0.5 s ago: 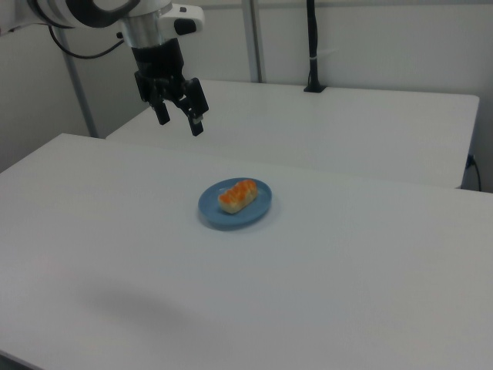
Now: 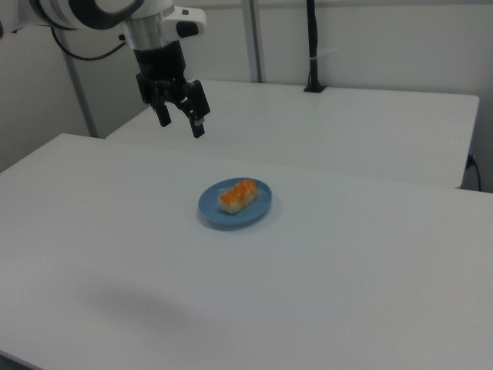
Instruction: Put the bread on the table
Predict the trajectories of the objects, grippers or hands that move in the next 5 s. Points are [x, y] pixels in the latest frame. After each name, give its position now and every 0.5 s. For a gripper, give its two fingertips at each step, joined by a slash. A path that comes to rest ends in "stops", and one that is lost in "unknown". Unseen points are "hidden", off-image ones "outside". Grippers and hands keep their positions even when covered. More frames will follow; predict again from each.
orange-topped bread roll: [238, 197] [238, 197] [238, 197] [238, 197] [238, 197] [238, 197] [238, 197] [243, 191] [250, 182] [269, 198] [304, 245]
gripper: [198, 135]/[168, 125] [198, 135]/[168, 125] [196, 139]/[161, 132] [209, 150]/[175, 143] [234, 173]/[206, 164] [246, 186]/[224, 175] [244, 196]/[223, 184] [241, 203]/[225, 196] [241, 189]/[234, 186] [276, 185]/[265, 185] [319, 245]/[305, 244]

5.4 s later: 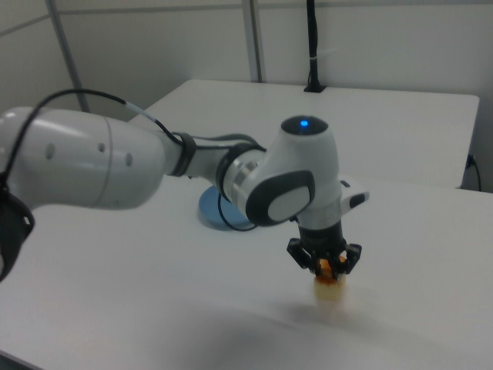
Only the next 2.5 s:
orange-topped bread roll: [330, 278] [330, 282] [330, 286] stops
gripper: [337, 283]/[323, 281] [341, 293]/[321, 291] [349, 282]/[305, 275] [301, 208]/[268, 185] [251, 161]/[228, 137] [203, 139]/[175, 121]

